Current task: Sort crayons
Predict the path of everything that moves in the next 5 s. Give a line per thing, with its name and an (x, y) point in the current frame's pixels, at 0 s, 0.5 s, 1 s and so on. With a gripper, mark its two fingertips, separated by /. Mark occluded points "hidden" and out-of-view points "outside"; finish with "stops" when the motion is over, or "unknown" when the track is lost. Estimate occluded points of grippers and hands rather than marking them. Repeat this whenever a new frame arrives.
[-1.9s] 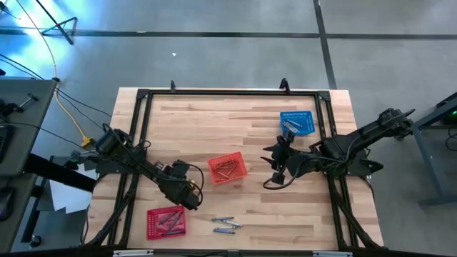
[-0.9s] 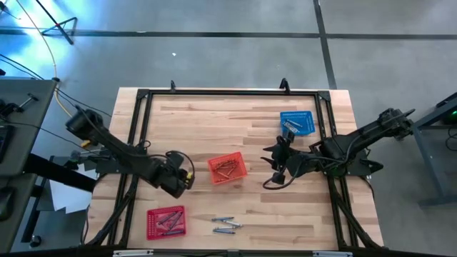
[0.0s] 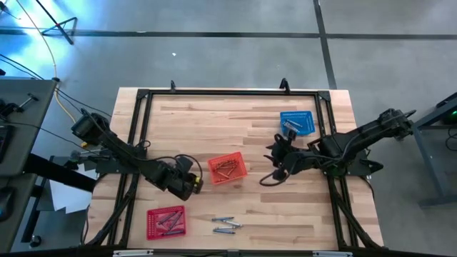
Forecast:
robot's left gripper: (193, 175)/(197, 177) (194, 177)/(198, 180) (186, 179)/(190, 181) (178, 174)/(183, 177) (173, 173)/(178, 175) (172, 172)/(177, 174) (171, 169)/(176, 171) (170, 161)/(174, 165) (167, 159)/(171, 163) (167, 157)/(171, 161) (170, 150)/(173, 154)

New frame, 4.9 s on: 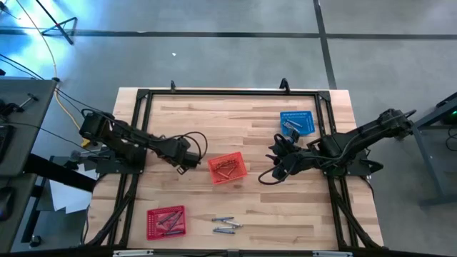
orange crayon: hidden (167, 156) hidden hidden hidden (213, 133) (218, 159) (224, 171) (228, 169) stops
robot's left gripper: (171, 152)/(174, 156) (169, 149)/(172, 154) (167, 154)/(169, 159) (168, 159)/(168, 159) (178, 149)/(178, 149) (214, 131)/(214, 131) (219, 157)/(219, 157) (225, 172)/(225, 172) (227, 166)/(227, 166) (227, 167)/(229, 171) (192, 151)/(195, 154)
robot's right gripper: (266, 155)/(269, 149) (266, 155)/(269, 149) (266, 155)/(269, 149) (266, 155)/(269, 149) (266, 155)/(269, 149) (251, 153)/(254, 146) (239, 167)/(241, 160) (253, 158)/(256, 152) (264, 164)/(267, 158) (265, 169)/(268, 163) (265, 170)/(268, 164)

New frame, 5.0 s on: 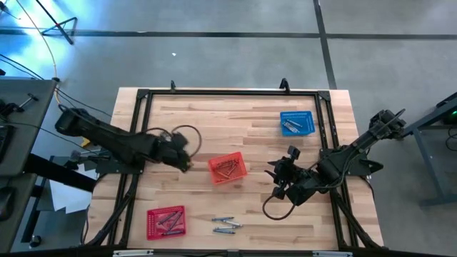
gray-wrapped crayon: hidden hidden (157, 145) (157, 145) (157, 145) (157, 145) hidden (172, 138) (206, 134) (221, 152) (221, 156)
robot's left gripper: (187, 149)/(190, 152) (155, 146)/(157, 149) (157, 141)/(161, 145) (155, 140)/(161, 143) (153, 142)/(158, 145) (155, 148)/(159, 151) (156, 148)/(157, 149) (167, 142)/(167, 142) (205, 141)/(205, 141) (224, 157)/(224, 157) (223, 158)/(223, 158)
robot's right gripper: (265, 170)/(268, 164) (265, 169)/(268, 162) (265, 170)/(268, 163) (267, 169)/(270, 163) (269, 168)/(272, 161) (270, 168)/(272, 161) (270, 168)/(272, 161) (270, 168)/(272, 161) (269, 164)/(272, 158) (254, 159)/(257, 153) (233, 160)/(235, 153)

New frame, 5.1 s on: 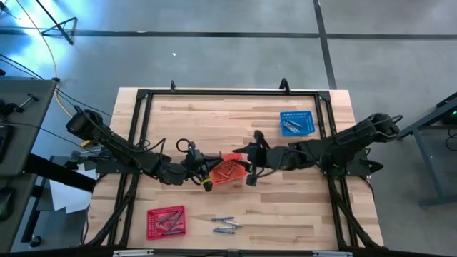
gray-wrapped crayon: (221, 156) (220, 155) (220, 154) (219, 154) (219, 153) (218, 154) (216, 154) hidden hidden hidden (291, 120)
robot's right gripper: (231, 160)/(233, 153) (228, 160)/(227, 152) (226, 158)/(225, 151) (220, 158)/(219, 152) (219, 156)/(218, 149) (216, 152)/(216, 151) (222, 146)/(222, 146) (280, 114)/(281, 114) (293, 119)/(293, 119) (294, 117)/(295, 117) (291, 120)/(292, 120)

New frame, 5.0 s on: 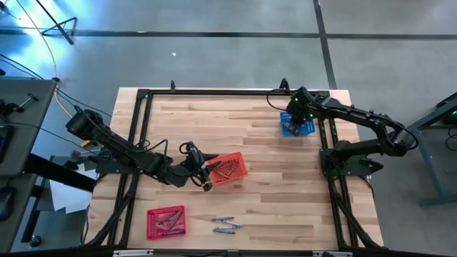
robot's left gripper: (219, 156)/(221, 161) (219, 155)/(221, 159) (221, 161)/(223, 166) (218, 158)/(220, 162) (222, 162)/(224, 166) (229, 170)/(231, 174) (246, 189)/(246, 195) (260, 200)/(261, 205) (263, 200)/(264, 206) (263, 203)/(263, 209) (246, 222)/(247, 227)
robot's right gripper: (291, 120)/(292, 120) (290, 122)/(293, 118) (278, 125)/(281, 121) (255, 165)/(254, 159) (250, 179)/(249, 172) (247, 181)/(247, 173) (248, 182)/(249, 175) (255, 198)/(253, 190) (257, 204)/(256, 196) (257, 204)/(255, 196) (259, 208)/(257, 200)

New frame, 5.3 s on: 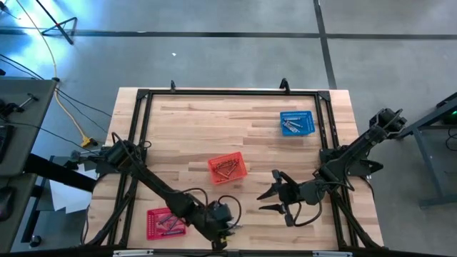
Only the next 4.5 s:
robot's left gripper: (232, 228)/(233, 233) (218, 221)/(217, 226) (218, 215)/(217, 221) (216, 210)/(216, 215) (216, 214)/(216, 214) (222, 214)/(222, 214) (215, 227)/(215, 227) (171, 231)/(171, 231) (168, 227)/(168, 227) (167, 228)/(167, 228)

